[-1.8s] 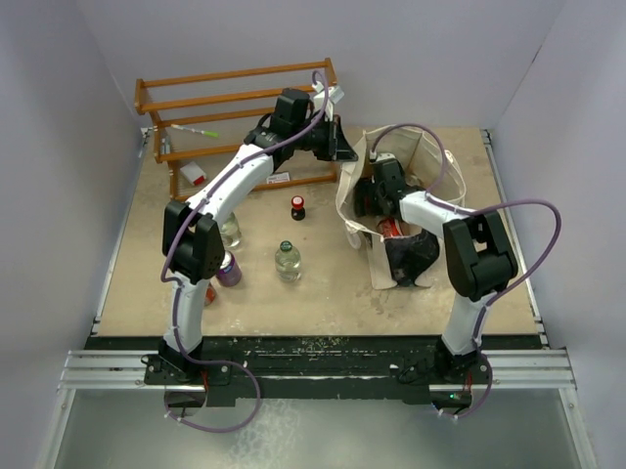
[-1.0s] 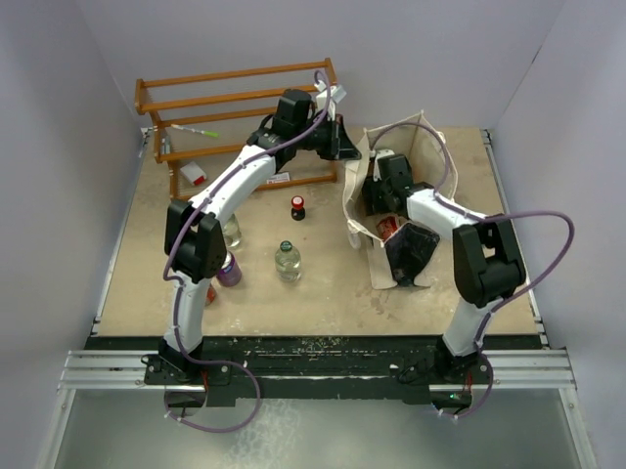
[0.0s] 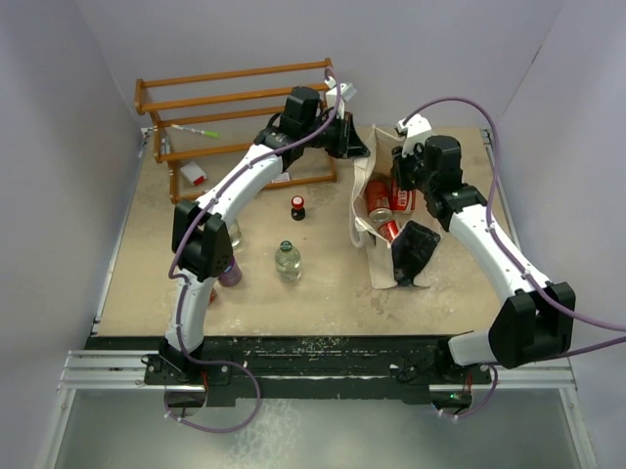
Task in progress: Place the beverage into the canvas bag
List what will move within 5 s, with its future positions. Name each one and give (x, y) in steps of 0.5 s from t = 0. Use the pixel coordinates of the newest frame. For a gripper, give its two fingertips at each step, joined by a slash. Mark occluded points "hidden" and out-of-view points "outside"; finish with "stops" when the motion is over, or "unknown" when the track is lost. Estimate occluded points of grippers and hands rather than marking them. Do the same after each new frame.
clear glass bottle: (288, 262) (288, 262) (288, 262) (288, 262) (288, 262) (288, 262) (288, 262) (288, 262) (288, 262) (288, 262) (297, 251)
left gripper: (368, 156)/(370, 153) (368, 163)/(370, 160) (369, 166)/(371, 163) (372, 167)/(374, 164) (370, 169)/(373, 165) (364, 171)/(369, 167) (276, 149)/(290, 134) (219, 148)/(234, 129) (204, 155)/(219, 136) (203, 161)/(218, 142) (211, 166)/(225, 148)
right gripper: (398, 190)/(394, 168) (391, 205)/(385, 182) (393, 230)/(387, 208) (401, 262)/(395, 242) (404, 260)/(397, 241) (404, 233)/(394, 214) (354, 230)/(335, 210) (319, 249)/(293, 230) (303, 263)/(279, 246) (295, 259)/(279, 249) (302, 242)/(291, 235)

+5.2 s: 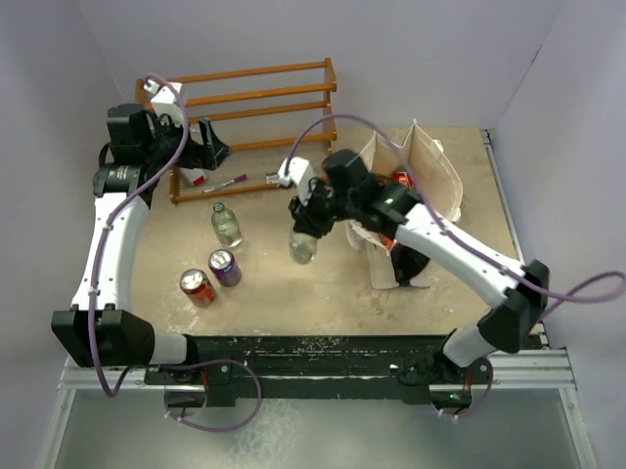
clear glass bottle: (303, 242) (375, 183) (393, 216) hidden hidden hidden hidden (378, 224) (379, 222) (379, 222) hidden
left gripper: (215, 167)/(230, 149) (268, 163)/(287, 150) (341, 196)/(359, 190) (353, 194)/(364, 189) (364, 191)/(368, 188) (359, 185)/(362, 182) (354, 183)/(357, 180) (350, 185)/(355, 182) (298, 168)/(318, 159) (234, 174)/(252, 161) (200, 228)/(217, 212)
right gripper: (308, 234)/(297, 227) (390, 182)/(382, 171) (398, 211)/(390, 202) (398, 222)/(390, 212) (398, 233)/(389, 223) (398, 232)/(388, 221) (396, 232)/(386, 222) (394, 237)/(378, 218) (397, 208)/(380, 189) (359, 206)/(335, 189) (310, 215)/(281, 202)

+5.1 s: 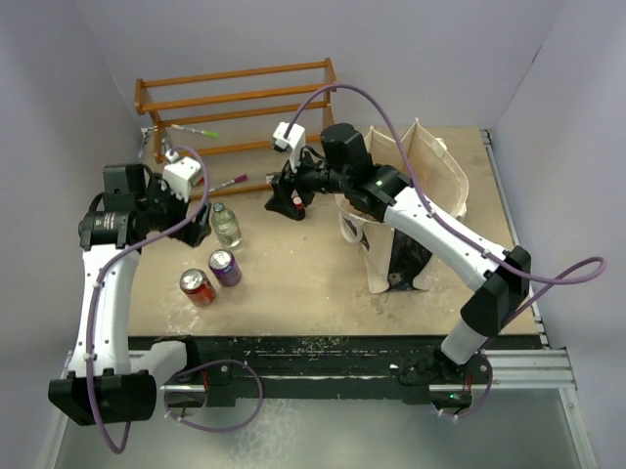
red soda can: (198, 287) (198, 287) (198, 287) (182, 277) (216, 199) (316, 164) (371, 178) (404, 201) (406, 209) hidden hidden
left gripper: (194, 246)/(210, 230) (193, 266)/(211, 249) (192, 287)/(211, 269) (177, 278)/(200, 261) (200, 210)/(219, 192) (300, 173)/(319, 153) (356, 186)/(374, 166) (393, 206)/(413, 191) (395, 219)/(416, 205) (399, 231)/(419, 219) (401, 238)/(420, 227)
right gripper: (296, 219)/(266, 206) (297, 219)/(268, 204) (298, 219)/(271, 202) (310, 203)/(288, 187) (369, 160)/(351, 138) (433, 162)/(425, 135) (448, 191)/(441, 166) (452, 219)/(445, 195) (460, 229)/(454, 205) stops

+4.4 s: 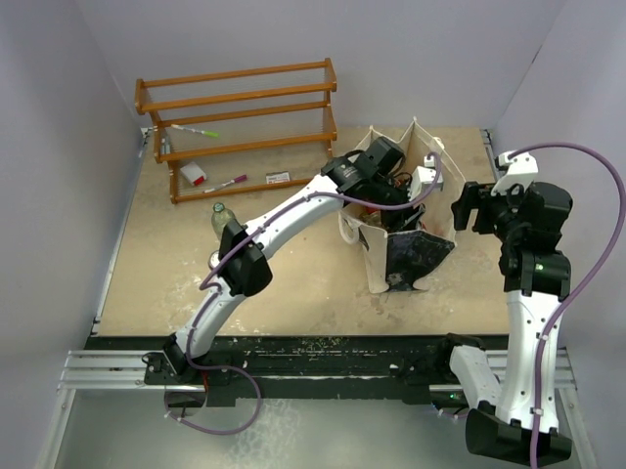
red soda can: hidden hidden hidden hidden hidden (416, 246) (410, 242) (404, 237) (398, 233) stops
left gripper: (399, 230)/(419, 218) (400, 237)/(420, 226) (402, 243)/(421, 234) (403, 249)/(423, 241) (403, 250)/(423, 241) (402, 252)/(424, 241) (384, 234)/(407, 221) (366, 215)/(390, 201) (347, 195)/(373, 180) (247, 176)/(269, 150) (217, 207)/(232, 196)
right gripper: (459, 231)/(453, 206) (460, 232)/(454, 208) (462, 234)/(454, 210) (463, 236)/(455, 211) (463, 236)/(456, 213) (463, 236)/(456, 213) (460, 219)/(452, 195) (458, 201)/(448, 175) (456, 183)/(443, 156) (429, 175)/(412, 150) (424, 173)/(409, 149)

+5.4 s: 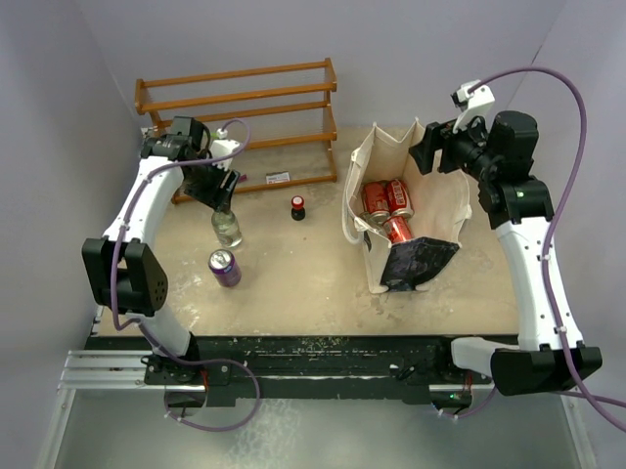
clear glass bottle: (226, 226) (224, 226) (231, 191) (288, 135) (371, 146) (406, 193) (408, 189) (409, 183) (412, 200) (411, 214) (407, 215)
left gripper: (217, 210)/(229, 203) (216, 209)/(224, 205) (220, 182)/(230, 177) (270, 132)/(278, 122) (359, 141)/(368, 132) (398, 182)/(408, 176) (401, 184)/(411, 177) (401, 183)/(413, 176) (402, 195)/(412, 189) (397, 207)/(408, 202) (389, 212)/(400, 205)
right gripper: (424, 174)/(410, 150) (425, 178)/(411, 153) (428, 179)/(415, 155) (445, 180)/(435, 156) (458, 185)/(451, 160) (465, 195)/(458, 171) (470, 201)/(464, 177) (474, 205)/(468, 181) (474, 208)/(468, 183) stops

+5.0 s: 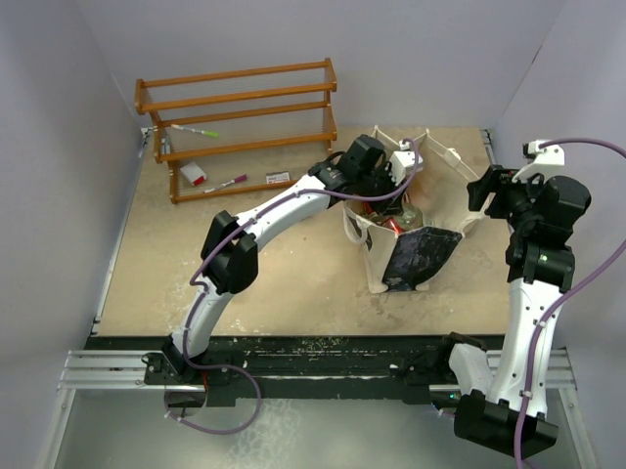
purple soda can: hidden hidden hidden hidden (225, 268) (225, 268) (225, 268) (225, 268) (225, 268) (232, 266) (266, 197)
left gripper: (388, 212)/(399, 205) (383, 217)/(395, 209) (380, 220)/(396, 209) (377, 223)/(397, 208) (357, 202)/(381, 189) (291, 180)/(317, 163) (218, 233)/(240, 220) (215, 267)/(236, 248) (218, 275)/(239, 257) (225, 272)/(246, 253) (249, 210)/(269, 193)
right gripper: (473, 211)/(468, 186) (471, 213)/(466, 189) (471, 213)/(466, 189) (471, 213)/(466, 189) (471, 209)/(465, 185) (455, 188)/(443, 162) (437, 180)/(423, 157) (431, 178)/(417, 154) (429, 181)/(416, 157) stops

